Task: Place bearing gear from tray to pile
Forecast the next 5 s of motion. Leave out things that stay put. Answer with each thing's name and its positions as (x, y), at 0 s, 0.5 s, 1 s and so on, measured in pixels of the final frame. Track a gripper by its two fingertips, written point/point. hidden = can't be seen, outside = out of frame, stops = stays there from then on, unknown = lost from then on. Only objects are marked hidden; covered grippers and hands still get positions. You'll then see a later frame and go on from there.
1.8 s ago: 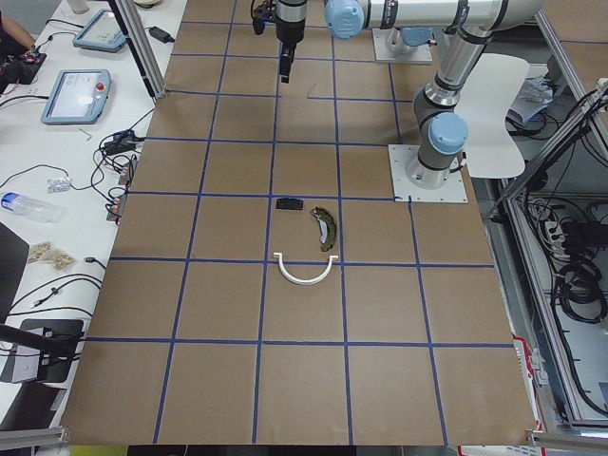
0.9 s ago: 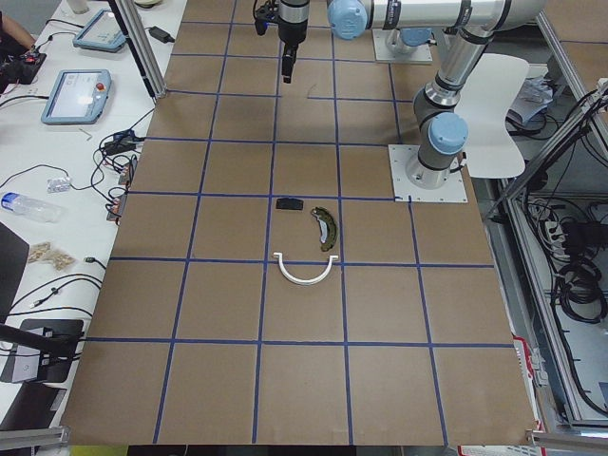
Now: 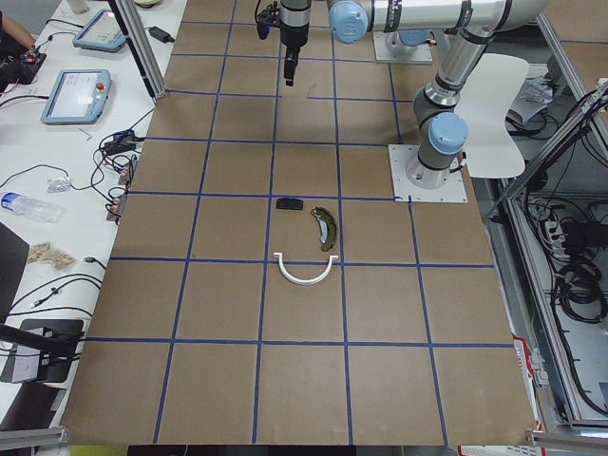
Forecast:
robot's right gripper: outside outside outside outside outside outside outside outside outside outside (264, 13)/(263, 10)

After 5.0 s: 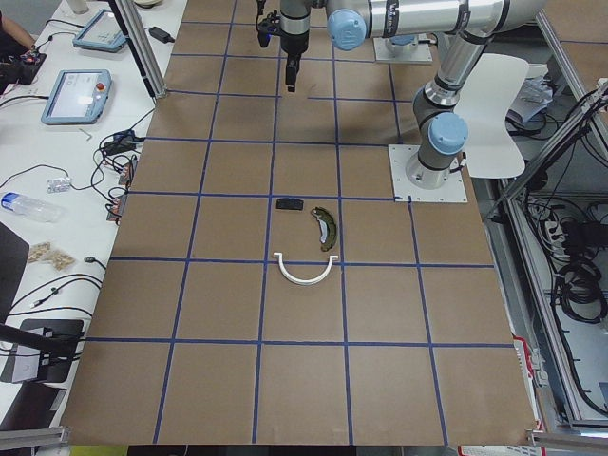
small black bearing gear: hidden hidden hidden hidden (296, 102) (296, 102) (296, 102) (296, 102) (296, 102) (296, 102) (283, 111)
robot's left gripper: (292, 92)/(296, 73) (291, 95)/(295, 75) (292, 100)/(295, 81) (291, 104)/(294, 84) (292, 102)/(294, 84) (293, 96)/(297, 80) (292, 101)/(297, 86) (294, 108)/(299, 94) (296, 109)/(300, 98) (297, 106)/(299, 102) (285, 103)/(287, 99)
robot's right gripper: (263, 13)/(263, 11) (270, 66)/(270, 63) (295, 99)/(296, 96) (294, 94)/(295, 83) (280, 46)/(279, 33) (292, 9)/outside outside outside outside outside outside

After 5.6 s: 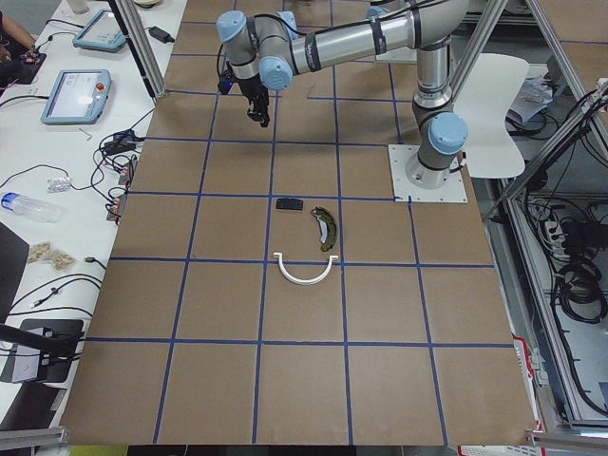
small black bearing gear: (264, 124) (269, 165) (274, 203) (284, 221) (288, 222) (291, 223) stops
small black bearing gear: hidden hidden hidden hidden hidden hidden (283, 74) hidden hidden hidden (290, 108)
robot's left gripper: (266, 126)/(268, 121) (268, 173)/(270, 167) (275, 206)/(277, 200) (285, 224)/(287, 218) (293, 227)/(295, 220) (285, 230)/(290, 208) (269, 210)/(275, 189) (257, 169)/(262, 148) (258, 133)/(263, 114) (270, 102)/(272, 85) (278, 97)/(280, 83)
robot's right gripper: outside outside outside outside (285, 4)/(282, 1) (279, 46)/(277, 43) (288, 88)/(286, 84) (294, 107)/(292, 103) (286, 82)/(284, 70) (284, 22)/(282, 10) outside

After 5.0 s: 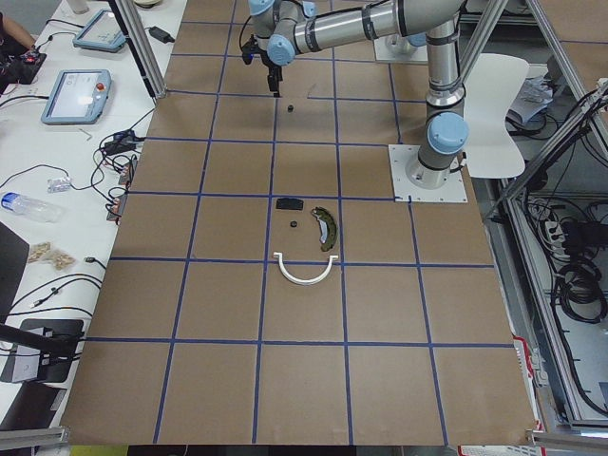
small black bearing gear: (290, 108) (290, 108) (290, 108) (290, 108) (290, 108) (289, 112) (282, 138) (275, 165) (270, 190) (279, 205) (288, 220)
robot's left gripper: (278, 98)/(281, 83) (285, 110)/(288, 96) (291, 110)/(293, 99) (293, 112)/(294, 101) (292, 113)/(294, 104) (291, 110)/(292, 106) (271, 111)/(272, 106) (262, 146)/(263, 140) (274, 198)/(274, 192) (280, 222)/(281, 216) (292, 229)/(293, 223)

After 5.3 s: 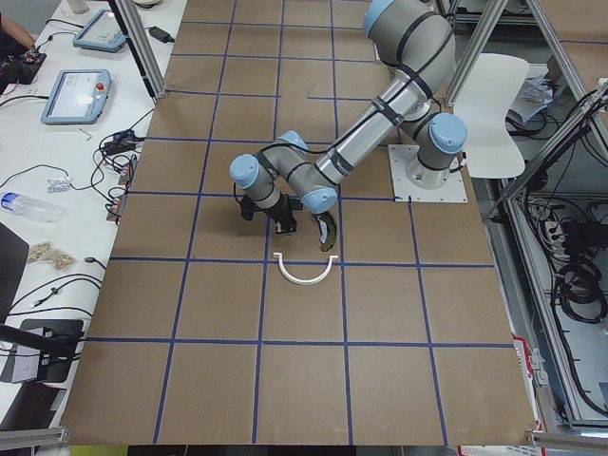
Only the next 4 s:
robot's left gripper: (294, 231)/(295, 225) (295, 233)/(296, 227) (295, 236)/(296, 222) (283, 230)/(286, 207) (259, 177)/(263, 155) (259, 106)/(264, 86) (274, 75)/(279, 56) (283, 75)/(288, 57) (287, 80)/(293, 61)

